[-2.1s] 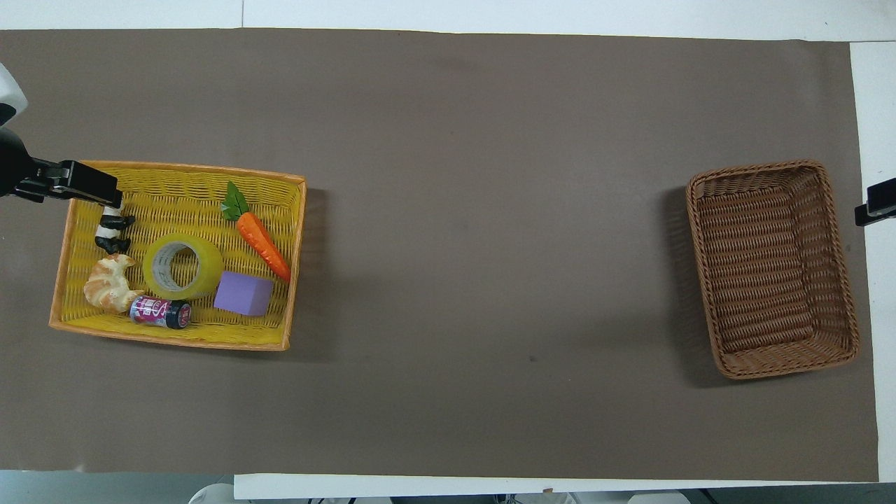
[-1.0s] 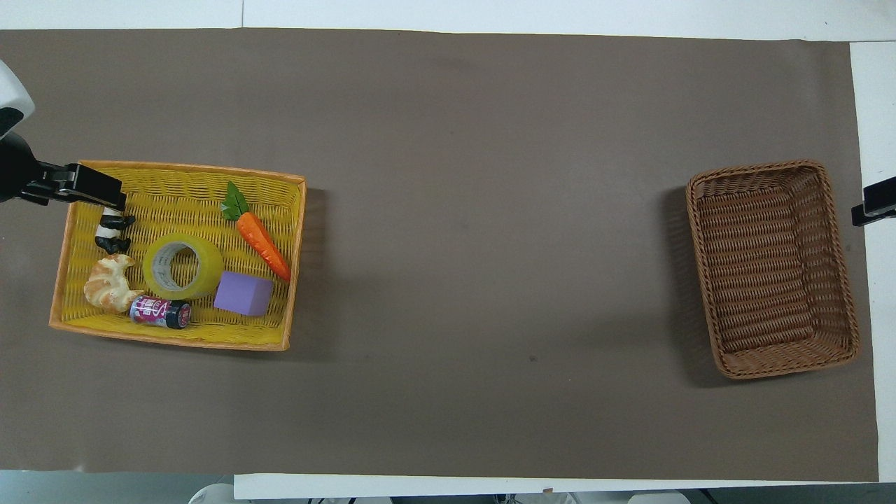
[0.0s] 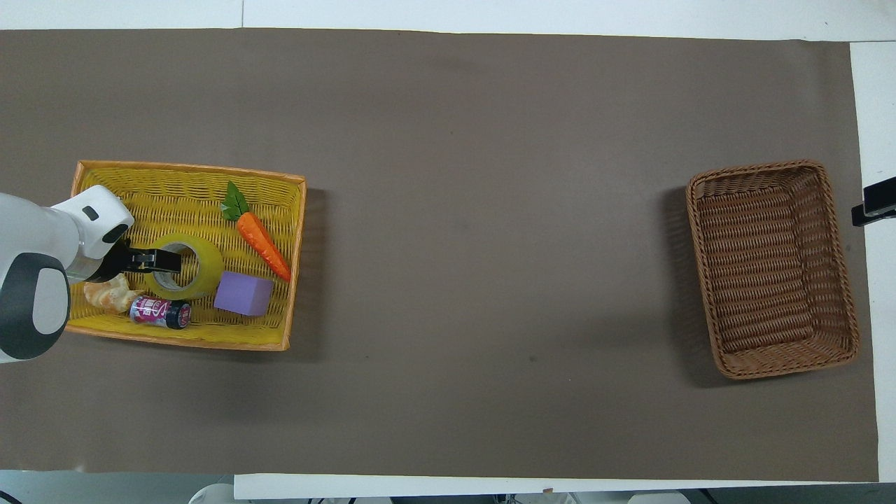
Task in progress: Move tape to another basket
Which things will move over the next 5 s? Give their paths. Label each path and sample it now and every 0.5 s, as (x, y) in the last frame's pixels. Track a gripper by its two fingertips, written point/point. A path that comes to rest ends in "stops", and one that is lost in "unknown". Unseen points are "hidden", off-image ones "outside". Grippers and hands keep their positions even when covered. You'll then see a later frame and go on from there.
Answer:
yellow tape roll: (183, 266) (183, 266) (184, 267) (182, 258) (158, 198) (331, 195) (399, 202) (447, 202) (456, 202) stops
robot's left gripper: (174, 265)/(121, 265) (176, 266)/(128, 266) (183, 269)/(147, 269) (173, 269)/(161, 269) (143, 201)/(129, 201) (310, 201)/(297, 203) (382, 209)/(369, 212) (436, 211)/(422, 214) stops
robot's right gripper: outside/(859, 217) outside/(859, 217) outside/(859, 217) outside/(859, 217) outside/(859, 217) outside/(859, 217) outside/(839, 234) (802, 225)/(759, 229) (696, 239)/(679, 230) (565, 215)/(538, 204) (518, 208)/(490, 182)

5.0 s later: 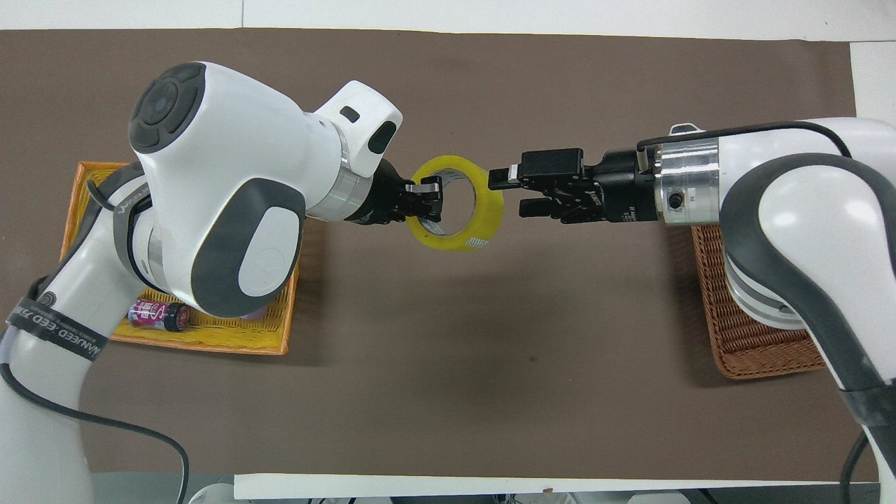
yellow tape roll: (455, 203) (455, 207) (455, 210) (454, 210) (454, 211) (456, 209) (460, 208) (546, 207) (690, 227) (758, 257) (764, 273)
robot's left gripper: (434, 211)/(420, 214) (433, 215)/(419, 218) (433, 218)/(419, 221) (432, 219)/(418, 222) (432, 220)/(418, 223) (426, 210)/(378, 224) (313, 184)/(252, 207) (140, 162)/(75, 180) (71, 180)/(0, 183) (66, 186)/outside (66, 187)/outside
robot's right gripper: (520, 207)/(492, 182) (503, 217)/(473, 190) (491, 223)/(459, 198) (485, 224)/(460, 208) (482, 223)/(463, 212) (485, 222)/(467, 210) (490, 220)/(472, 208) (551, 212)/(538, 200) (731, 243)/(726, 236) (787, 263)/(784, 260) (785, 273)/(781, 274)

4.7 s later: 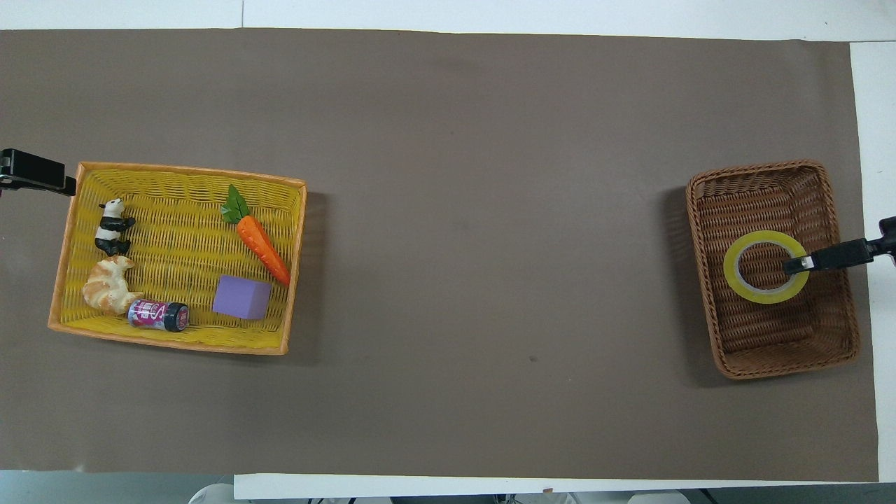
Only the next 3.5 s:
robot's right gripper: (785, 267)/(782, 267) (783, 278)/(779, 279) (781, 278)/(776, 281) (797, 267)/(785, 275) (827, 228)/(798, 249) (851, 217)/(795, 225) (895, 230)/(826, 232) outside/(819, 211)

